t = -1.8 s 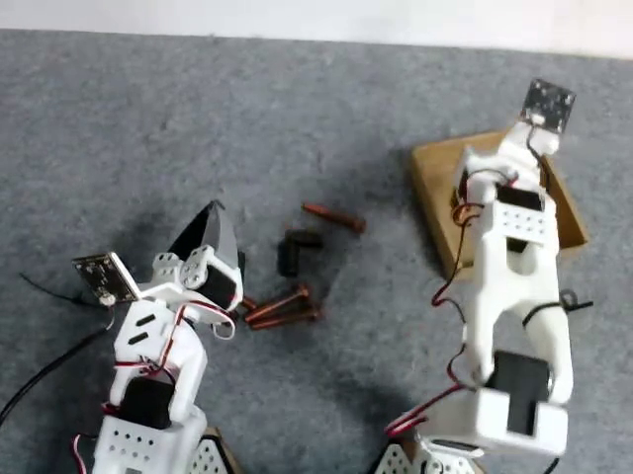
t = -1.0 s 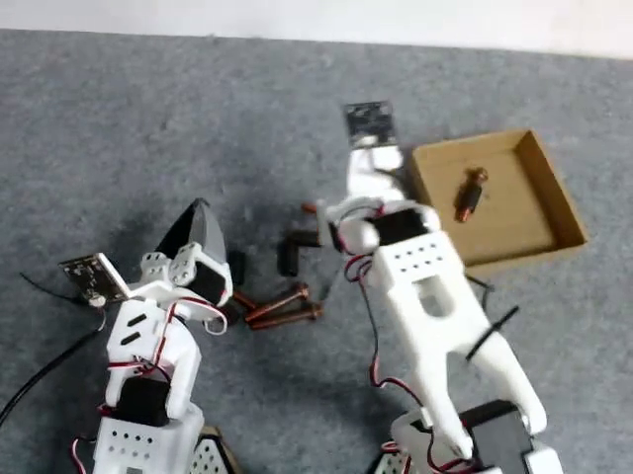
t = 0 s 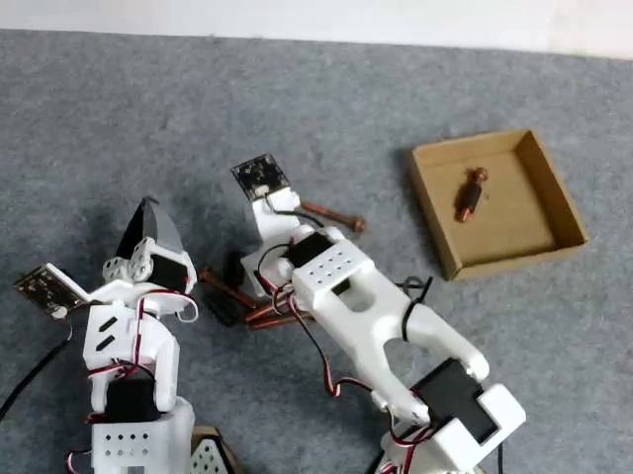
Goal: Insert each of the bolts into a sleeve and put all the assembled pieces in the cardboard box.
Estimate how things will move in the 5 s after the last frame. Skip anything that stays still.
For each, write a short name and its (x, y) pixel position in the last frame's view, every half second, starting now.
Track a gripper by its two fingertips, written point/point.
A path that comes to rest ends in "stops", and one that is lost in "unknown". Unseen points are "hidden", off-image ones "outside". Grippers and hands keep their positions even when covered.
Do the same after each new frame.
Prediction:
left gripper: (145, 199)/(151, 199) (145, 199)/(151, 199) (148, 198)/(154, 199) (148, 198)/(154, 199) (150, 199)/(156, 200) (156, 205)/(162, 206) (163, 212)/(169, 212) (173, 226)/(181, 228) (185, 243)/(195, 245) (195, 258)/(208, 262) (201, 270)/(217, 271)
right gripper: (267, 263)/(293, 248) (278, 256)/(304, 245) (276, 264)/(301, 254) (280, 261)/(298, 256) (283, 258)/(301, 253) (299, 248)/(317, 243) (315, 239)/(334, 234) stops

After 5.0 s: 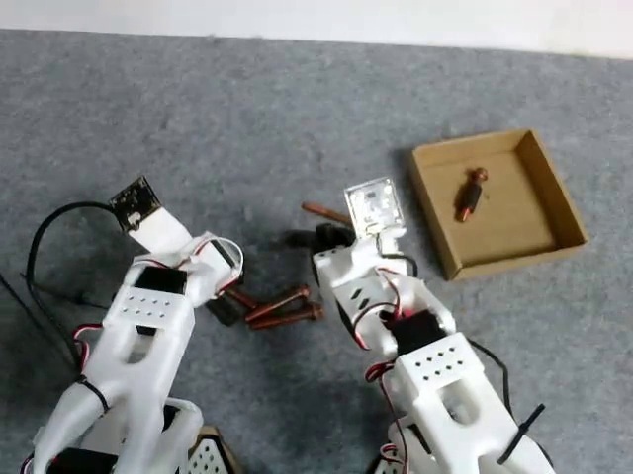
copper bolt: (228, 289) (228, 289) (228, 289) (228, 289) (228, 289) (228, 288) (225, 291) (214, 288) (204, 267) (203, 259) (203, 254)
left gripper: (201, 270)/(217, 271) (205, 270)/(224, 275) (208, 271)/(229, 275) (208, 273)/(229, 276) (208, 276)/(228, 274) (212, 280)/(228, 275) (213, 281)/(224, 274) (199, 274)/(210, 267) (191, 254)/(203, 247) (189, 248)/(201, 239) (188, 244)/(201, 234)
right gripper: (318, 238)/(337, 232) (318, 241)/(337, 234) (318, 241)/(337, 234) (318, 241)/(337, 234) (318, 241)/(337, 234) (318, 241)/(337, 234) (315, 242)/(335, 235) (307, 245)/(327, 238) stops

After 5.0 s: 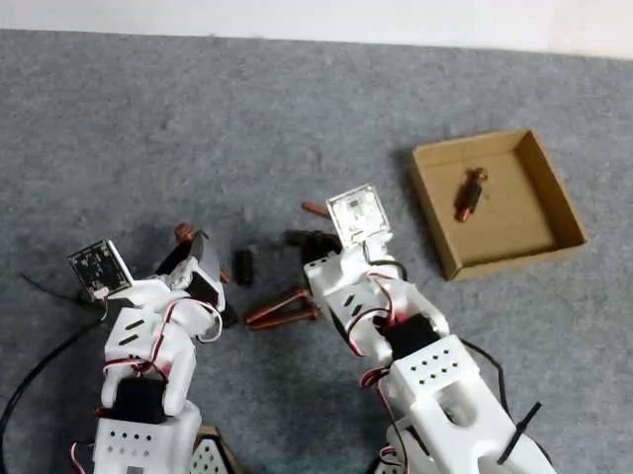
black sleeve: (318, 244) (325, 248) (306, 264) (302, 275) (298, 285) (294, 296) stops
copper bolt: (203, 254) (203, 254) (203, 254) (225, 252) (248, 250) (271, 248) (271, 250) (269, 251) (272, 259) (281, 269) (288, 277)
left gripper: (188, 244)/(201, 234) (188, 244)/(201, 234) (188, 244)/(201, 234) (211, 241)/(224, 231) (233, 237)/(247, 228) (256, 234)/(270, 225) (256, 236)/(271, 227) (254, 237)/(269, 228) (256, 244)/(271, 236) (267, 254)/(282, 247) (276, 263)/(292, 255)
right gripper: (307, 246)/(327, 239) (314, 248)/(334, 239) (295, 263)/(315, 252) (290, 272)/(311, 260) (285, 282)/(306, 269) (281, 291)/(301, 277) stops

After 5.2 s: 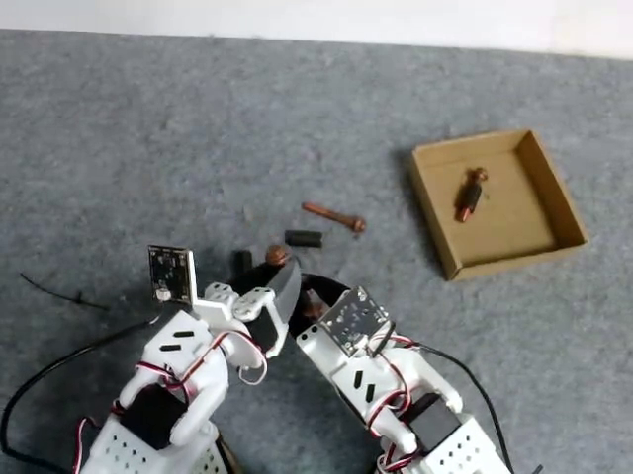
black sleeve: (296, 297) (296, 297) (306, 288) (332, 264) (385, 236) (451, 219) (484, 219) (481, 225) (474, 233) (473, 239) (474, 241)
copper bolt: (290, 279) (296, 292) (306, 283) (332, 257) (386, 227) (455, 212) (489, 214) (486, 218) (480, 221) stops
left gripper: (279, 266)/(295, 258) (254, 252)/(291, 240) (243, 245)/(281, 232) (233, 237)/(266, 225) (229, 232)/(241, 229) (228, 226)/(235, 226) (228, 224)/(234, 224) (228, 224)/(234, 224) (221, 223)/(228, 223) (203, 218)/(210, 218) (187, 212)/(194, 212)
right gripper: (283, 291)/(303, 277) (283, 292)/(303, 277) (294, 282)/(315, 269) (322, 256)/(344, 247) (374, 226)/(398, 223) (443, 212)/(463, 216) (477, 211)/(494, 219) (471, 212)/(499, 219) (436, 216)/(471, 221) (375, 233)/(406, 234) (321, 262)/(349, 250)

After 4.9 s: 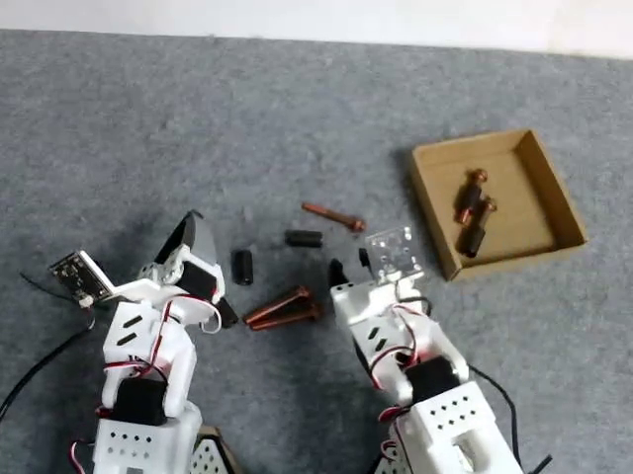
black sleeve: (243, 267) (243, 267) hidden hidden hidden hidden hidden hidden (319, 217) (366, 243) (384, 247)
left gripper: (189, 212)/(196, 212) (180, 211)/(186, 211) (131, 214)/(136, 214) (114, 212)/(121, 212) (108, 211)/(115, 211) (110, 210)/(117, 211) (110, 210)/(117, 211) (124, 210)/(131, 211) (189, 209)/(196, 210) (235, 228)/(242, 229) (263, 259)/(270, 261)
right gripper: (334, 261)/(363, 250) (269, 266)/(295, 249) (241, 270)/(269, 256) (232, 274)/(259, 261) (231, 277)/(257, 265) (229, 271)/(253, 263) (236, 265)/(253, 258) (252, 237)/(270, 230) (310, 223)/(330, 217) (354, 252)/(377, 247) (371, 254)/(395, 250)

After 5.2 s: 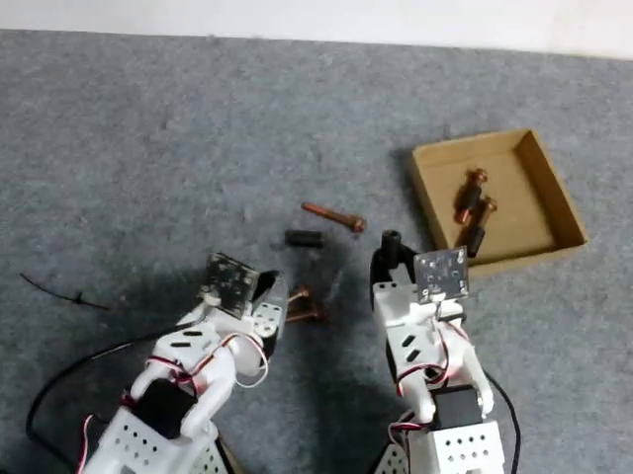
left gripper: (274, 272)/(281, 274) (275, 283)/(268, 287) (281, 300)/(262, 299) (283, 304)/(261, 300) (282, 301)/(258, 294) (283, 305)/(263, 298) (284, 304)/(265, 296) (283, 307)/(266, 299) (283, 308)/(274, 298) stops

